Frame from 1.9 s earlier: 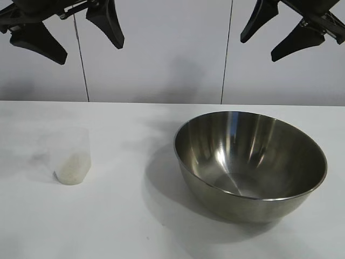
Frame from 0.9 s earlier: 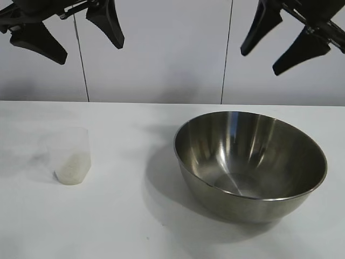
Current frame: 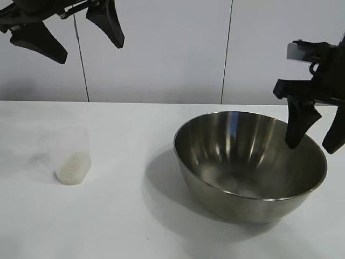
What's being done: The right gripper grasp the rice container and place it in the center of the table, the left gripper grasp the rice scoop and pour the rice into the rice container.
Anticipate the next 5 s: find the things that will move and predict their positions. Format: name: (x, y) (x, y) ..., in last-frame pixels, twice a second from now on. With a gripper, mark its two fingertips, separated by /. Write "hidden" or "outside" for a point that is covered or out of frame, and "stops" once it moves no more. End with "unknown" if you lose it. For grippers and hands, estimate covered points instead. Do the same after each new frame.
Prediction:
stainless steel bowl: (250, 165) (250, 165) (233, 159) (204, 136) (165, 141) (161, 156) (160, 162) stops
robot's left gripper: (72, 60)/(108, 49) (72, 59)/(108, 49) (72, 58)/(108, 48) (72, 58)/(108, 48) (72, 58)/(108, 48) (72, 58)/(108, 48) (72, 58)/(108, 48) (72, 58)/(108, 48) (72, 58)/(108, 48) (72, 58)/(108, 48) (78, 45)/(112, 33)
robot's right gripper: (300, 147)/(324, 150) (284, 161)/(306, 164) (282, 173)/(283, 173) (262, 141)/(263, 141) (218, 157)/(219, 158) (212, 171)/(217, 173) (203, 168)/(223, 177) (233, 114)/(254, 127) (235, 40)/(257, 56) stops

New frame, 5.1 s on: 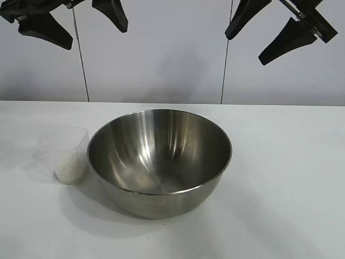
clear plastic rice scoop: (67, 155) (67, 155) (67, 155) (67, 155) (67, 155) (67, 155) (68, 155) (69, 154) (68, 153) (60, 152) (60, 142)
robot's left gripper: (77, 45)/(112, 33) (24, 90)/(60, 85) (4, 120)/(36, 118) (2, 167)/(32, 174) outside/(27, 168) outside/(26, 173) (3, 178)/(31, 177) (22, 161)/(49, 160) (25, 157)/(50, 157) (37, 157)/(39, 157) (41, 156)/(42, 156)
robot's right gripper: (235, 42)/(256, 58) (240, 47)/(262, 61) (240, 47)/(262, 61) (240, 47)/(262, 61) (240, 46)/(261, 60) stops

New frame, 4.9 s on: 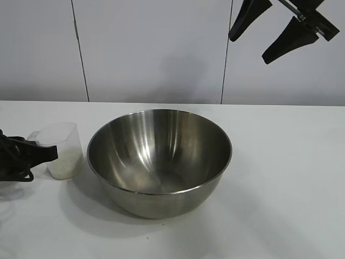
clear plastic rice scoop: (60, 150) (61, 102) (106, 106) (144, 107) (141, 104) (147, 89) (157, 79) (158, 77) (116, 63) (85, 46) (54, 54)
robot's left gripper: (40, 158)/(41, 158) (36, 99)/(36, 99) (90, 83)/(90, 83) (124, 95)/(125, 95) (140, 77)/(140, 78) (147, 27)/(147, 28) (164, 35)/(164, 36) (165, 38)/(165, 39) (105, 35)/(105, 36) (65, 49)/(66, 49) (28, 54)/(28, 54)

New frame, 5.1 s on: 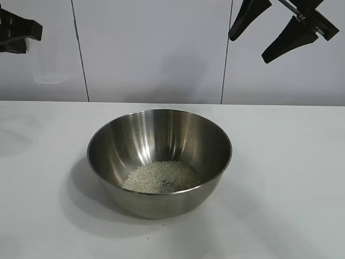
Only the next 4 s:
clear plastic rice scoop: (49, 56) (21, 78) (38, 108) (57, 140) (57, 158) (60, 160) stops
robot's left gripper: (20, 52)/(21, 52) outside (21, 122)/(21, 122) (42, 143)/(42, 143) (38, 162)/(39, 162) (15, 178)/(29, 179) outside/(9, 84) (51, 40)/(79, 38) (98, 82)/(126, 75)

